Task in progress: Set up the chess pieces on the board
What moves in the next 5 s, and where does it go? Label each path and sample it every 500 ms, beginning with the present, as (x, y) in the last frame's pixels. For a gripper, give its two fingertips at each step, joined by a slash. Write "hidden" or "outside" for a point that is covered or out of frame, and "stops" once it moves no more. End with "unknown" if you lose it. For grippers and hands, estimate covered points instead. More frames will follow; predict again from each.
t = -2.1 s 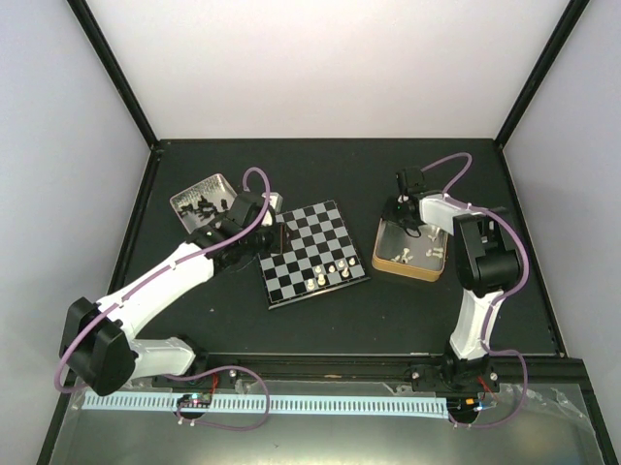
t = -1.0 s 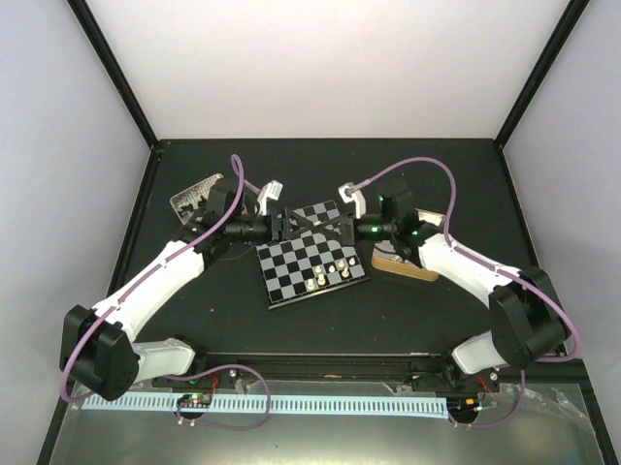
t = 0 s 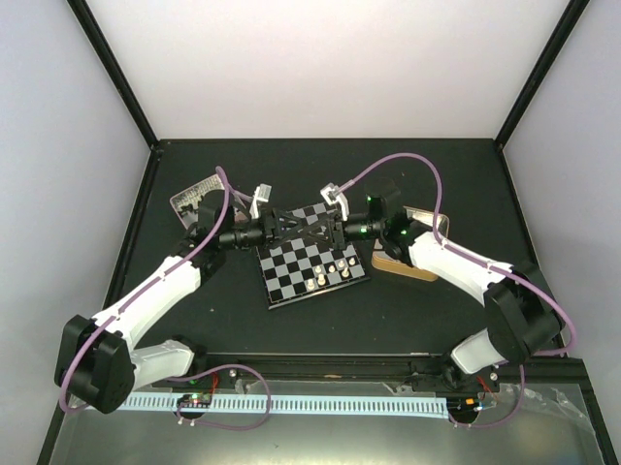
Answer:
white chess rook: (302, 230) (301, 228) (301, 221) (301, 215) (299, 213) (313, 224) (349, 246) hidden hidden (358, 271) (358, 271)
left gripper: (306, 222)/(305, 232) (307, 221)/(305, 228) (304, 213)/(302, 221) (302, 206)/(300, 215) (300, 205)/(297, 214) (292, 217)/(286, 228) (266, 233)/(264, 246) stops
right gripper: (302, 228)/(302, 233) (301, 226)/(301, 232) (303, 219)/(302, 224) (304, 212)/(302, 218) (302, 210)/(300, 216) (315, 222)/(316, 228) (354, 255)/(353, 259) (360, 268)/(355, 272) (361, 268)/(355, 271) (365, 263)/(356, 267) (371, 259)/(364, 263)

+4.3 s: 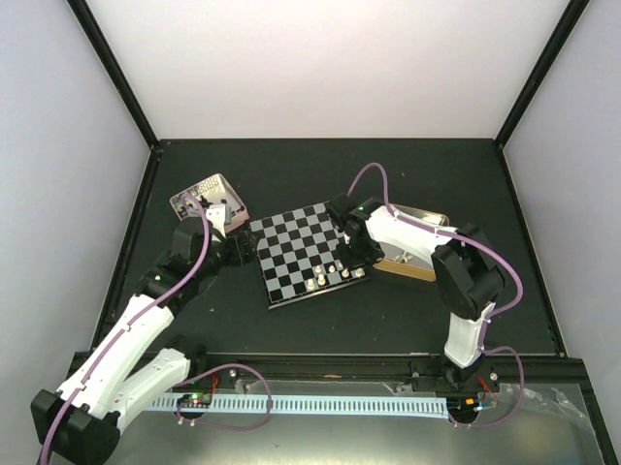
white chess rook: hidden hidden hidden hidden hidden hidden hidden hidden (395, 226) (393, 231) (392, 238)
left gripper: (260, 236)/(258, 248) (261, 235)/(259, 247) (263, 234)/(261, 245) (264, 233)/(262, 244) (266, 231)/(263, 243) (267, 230)/(264, 242) (268, 229)/(266, 240) stops
right gripper: (362, 265)/(352, 268) (368, 261)/(360, 265) (374, 257)/(368, 261) (380, 252)/(376, 257) (386, 248)/(384, 253) (392, 243)/(392, 249) (398, 239)/(399, 246) (405, 234)/(407, 242) (402, 228)/(407, 235) (389, 222)/(396, 228) (386, 229)/(394, 234)

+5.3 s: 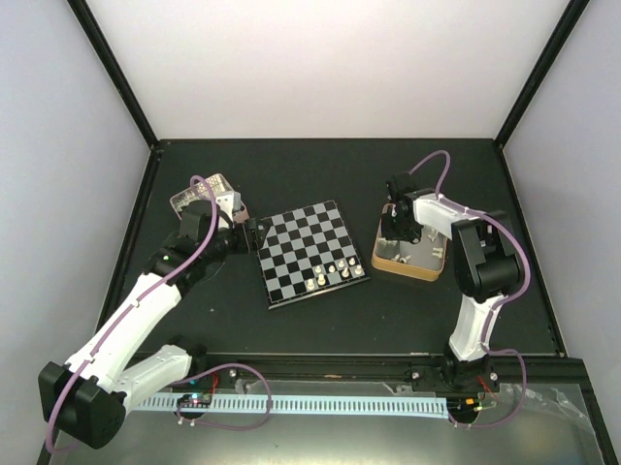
white chess pawn: (383, 241) (386, 244) (389, 247) (385, 247) (368, 243) (352, 238) (348, 234) (348, 233) hidden hidden hidden
left gripper: (271, 227)/(268, 238) (273, 229)/(270, 240) (275, 230)/(272, 242) (289, 234)/(286, 245) (320, 239)/(318, 251) (352, 245)/(350, 257) (354, 236)/(353, 244) (342, 242)/(340, 247) (316, 259)/(312, 264) (308, 268)/(303, 271) (310, 272)/(304, 275)
right gripper: (384, 234)/(392, 239) (385, 238)/(392, 243) (386, 242)/(393, 246) (382, 242)/(387, 247) (367, 238)/(370, 243) (353, 234)/(354, 239) (348, 231)/(349, 236) (353, 226)/(357, 236) (365, 221)/(371, 232) (370, 223)/(375, 233) (370, 224)/(375, 234)

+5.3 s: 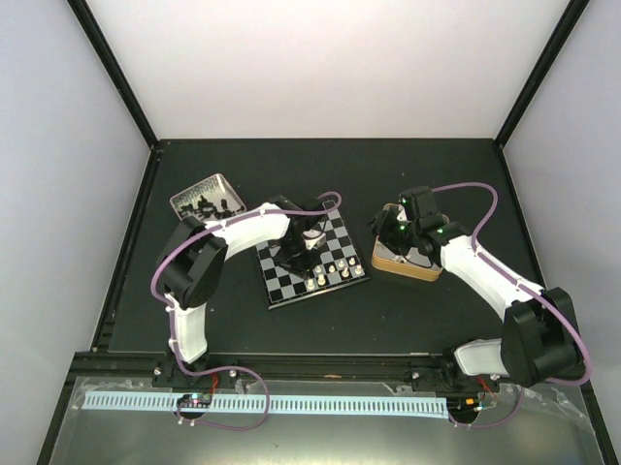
white chess rook: hidden hidden (381, 243) (381, 243) hidden hidden hidden (387, 235) (390, 237) (393, 238) hidden
left gripper: (310, 272)/(304, 275) (310, 271)/(303, 275) (309, 258)/(300, 264) (305, 242)/(300, 252) stops
right gripper: (370, 224)/(375, 234) (371, 225)/(376, 235) (383, 226)/(387, 235) (388, 232)/(394, 239) (379, 239)/(387, 245) (384, 238)/(392, 243) (383, 233)/(391, 239) (383, 231)/(391, 236) (386, 232)/(393, 236) (388, 233)/(394, 236) (382, 225)/(385, 230)

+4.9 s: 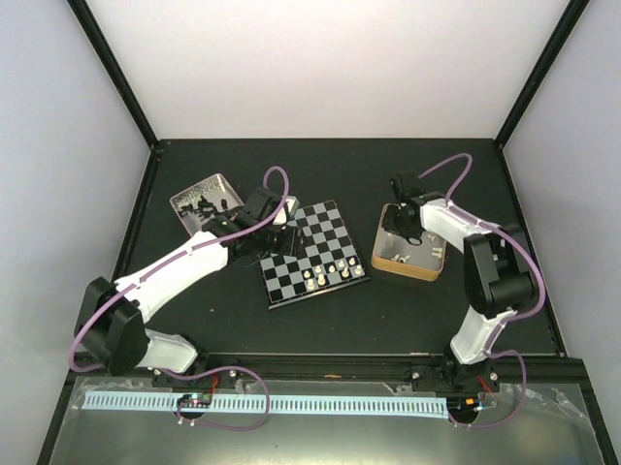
white chess rook: hidden (362, 223) (330, 231) (300, 239) hidden hidden hidden hidden hidden (277, 294) (277, 294)
left gripper: (307, 241)/(304, 253) (313, 241)/(308, 253) (308, 240)/(304, 250) (304, 239)/(300, 248) (288, 265)/(284, 268) (279, 288)/(274, 290) (279, 294)/(274, 296) (279, 294)/(274, 296) (281, 294)/(273, 296) (281, 286)/(271, 288) (294, 248)/(288, 259)
right gripper: (384, 226)/(388, 231) (365, 219)/(367, 224) (332, 228)/(334, 233) (300, 236)/(302, 241) (308, 223)/(313, 232) (324, 216)/(330, 226) (331, 219)/(337, 228) (332, 219)/(338, 229) (335, 219)/(340, 229) (366, 217)/(370, 228) (406, 235)/(412, 243)

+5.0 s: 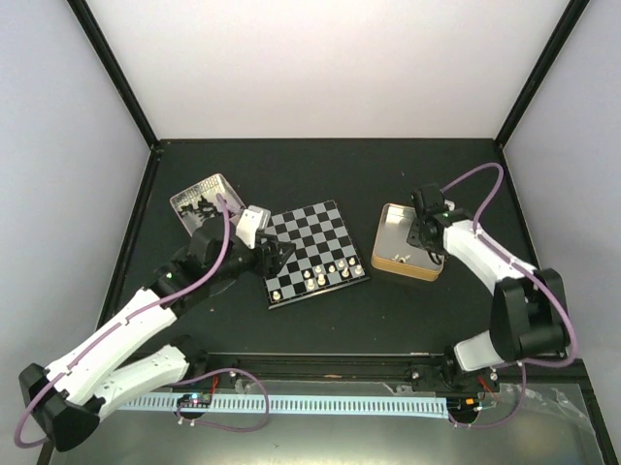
white chess pawn: hidden hidden hidden hidden hidden (420, 237) (419, 238) (407, 226) (351, 235) (323, 239) (313, 239)
left gripper: (295, 245)/(289, 257) (298, 242)/(292, 254) (300, 243)/(295, 255) (303, 244)/(298, 255) (304, 244)/(299, 256) (305, 245)/(300, 256) (305, 245)/(300, 256) (304, 244)/(300, 255) (304, 242)/(301, 253) (311, 240)/(306, 251) (315, 239)/(310, 250)
right gripper: (408, 236)/(415, 244) (415, 232)/(424, 237) (414, 231)/(422, 237) (412, 230)/(421, 237) (413, 231)/(421, 237) (416, 233)/(423, 237) (416, 234)/(422, 237) (408, 222)/(410, 227) (352, 231)/(354, 237) (325, 236)/(326, 241) (315, 236)/(316, 242)

